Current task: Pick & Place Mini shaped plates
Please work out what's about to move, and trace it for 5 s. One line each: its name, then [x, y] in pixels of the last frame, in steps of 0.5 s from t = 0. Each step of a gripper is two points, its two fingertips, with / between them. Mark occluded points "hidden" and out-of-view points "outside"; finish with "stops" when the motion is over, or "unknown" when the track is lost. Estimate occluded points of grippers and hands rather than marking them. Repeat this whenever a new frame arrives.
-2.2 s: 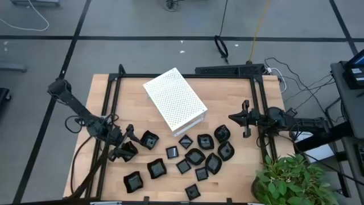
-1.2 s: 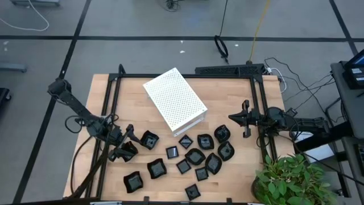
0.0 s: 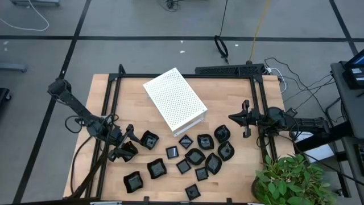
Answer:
robot's right gripper: [228, 118]/[228, 117] [228, 118]/[228, 117] [228, 118]/[228, 117] [228, 118]/[228, 117] [228, 118]/[228, 117] [228, 118]/[228, 117] [228, 118]/[228, 118] [228, 117]/[228, 117] [228, 116]/[228, 115] [225, 122]/[228, 119] [226, 128]/[230, 125]

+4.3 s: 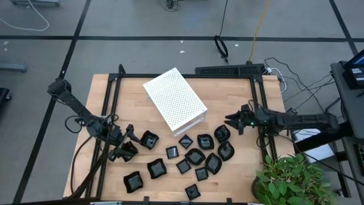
black wavy mini plate: [222, 133] [222, 133] [222, 133] [222, 133] [222, 133] [223, 133] [222, 132] [218, 130] [212, 117] [188, 94] [178, 85]
robot's right gripper: [225, 119]/[226, 116] [226, 128]/[229, 125] [228, 129]/[231, 126] [225, 129]/[228, 125] [225, 129]/[228, 125] [226, 128]/[228, 125] [228, 127]/[228, 126] [222, 123]/[222, 123] [218, 110]/[218, 109] [192, 85]/[192, 85] [182, 76]/[182, 76]

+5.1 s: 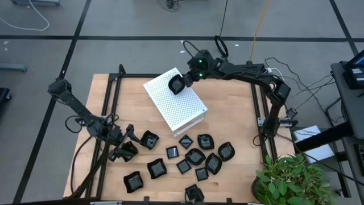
robot's right gripper: [182, 77]/[182, 77] [181, 76]/[182, 75] [189, 89]/[191, 84] [205, 117]/[208, 111] [214, 128]/[217, 123] [215, 134]/[218, 129] [213, 137]/[215, 133] [208, 139]/[211, 135] stops

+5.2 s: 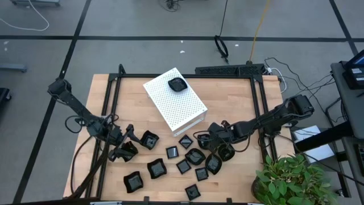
black wavy mini plate: [205, 142] [206, 142] [206, 141] [205, 142] [203, 144] [197, 129] [187, 105] [179, 84] [174, 79] [176, 83] [176, 82]
robot's right gripper: [207, 138]/[210, 134] [208, 138]/[211, 135] [207, 139]/[210, 135] [208, 137]/[208, 137] [204, 138]/[204, 138] [202, 133]/[202, 133] [194, 108]/[194, 108] [178, 73]/[178, 73] [178, 71]/[178, 71] [178, 76]/[178, 76] [178, 75]/[178, 75]

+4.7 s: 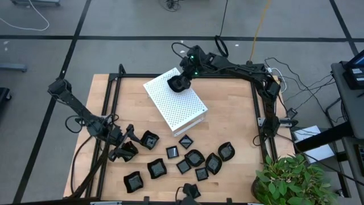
robot's right gripper: [179, 76]/[179, 76] [178, 75]/[178, 75] [178, 75]/[178, 75] [178, 76]/[178, 75] [177, 76]/[178, 75] [179, 72]/[180, 71] [188, 86]/[189, 84] [207, 122]/[209, 116] [225, 143]/[230, 139] [233, 145]/[238, 142] [229, 150]/[234, 147]

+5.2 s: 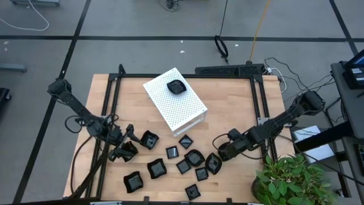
black wavy mini plate: [226, 151] [227, 151] [225, 150] [213, 125] [202, 99] [191, 74] [180, 75] [178, 82] [177, 86] stops
robot's right gripper: [229, 151]/[233, 148] [231, 151]/[232, 150] [229, 147]/[229, 147] [225, 131]/[225, 131] [219, 96]/[219, 96] [196, 66]/[196, 66] [182, 68]/[182, 68] [182, 74]/[182, 74] [181, 78]/[181, 78] [181, 78]/[180, 75] [181, 83]/[181, 79]

